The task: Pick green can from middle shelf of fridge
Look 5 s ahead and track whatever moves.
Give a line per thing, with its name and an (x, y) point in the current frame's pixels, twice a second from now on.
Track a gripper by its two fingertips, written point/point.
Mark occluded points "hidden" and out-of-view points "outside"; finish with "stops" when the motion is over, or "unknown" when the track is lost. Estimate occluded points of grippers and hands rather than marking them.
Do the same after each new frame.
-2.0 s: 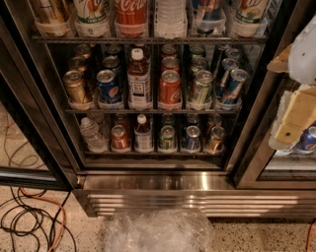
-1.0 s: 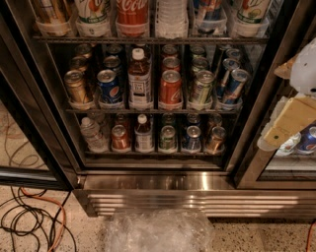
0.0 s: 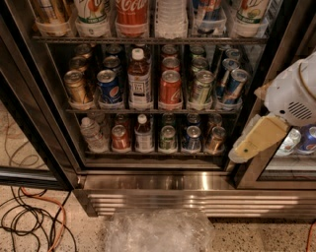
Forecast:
robot gripper: (234, 158)/(256, 93) (222, 157)/(250, 95) (211, 157)/(244, 98) (206, 147)/(243, 89) (195, 146)/(232, 93) (183, 143)/(220, 98) (182, 141)/(217, 100) (169, 132)/(211, 95) (165, 128)/(209, 93) (168, 126)/(210, 93) (169, 122)/(210, 90)

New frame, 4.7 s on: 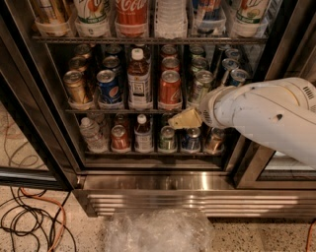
robot gripper: (170, 123)/(212, 91) (168, 121)/(209, 89) (170, 117)/(210, 87) (174, 111)/(212, 86) (181, 105)/(215, 84) (178, 106)/(214, 83) (176, 103)/(213, 81) (176, 99)/(213, 79) (184, 94)/(212, 80) (184, 94)/(210, 82) (185, 94)/(209, 83)

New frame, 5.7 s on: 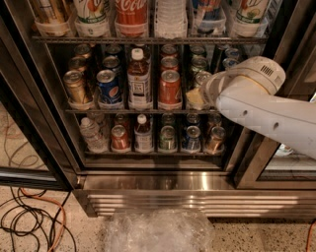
green soda can: (200, 89) (201, 89) (200, 88) (180, 73) (176, 68) (178, 68) (173, 69) (187, 75) (199, 84) (205, 83) (202, 81)
robot gripper: (187, 95)/(208, 85) (188, 95)/(209, 85) (187, 94)/(208, 84) (165, 75)/(187, 66) (161, 68)/(180, 60) (164, 67)/(180, 60) (159, 69)/(175, 61) (173, 74)/(188, 66) (187, 82)/(201, 73) (193, 80)/(206, 71) (191, 78)/(202, 69)

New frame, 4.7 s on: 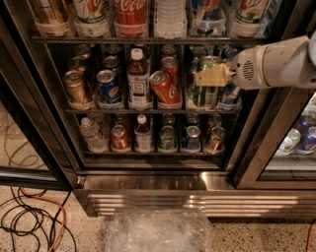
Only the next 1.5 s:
green soda can: (207, 82) (202, 80) (195, 85) (189, 89)
robot gripper: (196, 79)/(207, 70) (191, 78)/(202, 69) (183, 82)/(194, 72) (176, 86)/(187, 75)

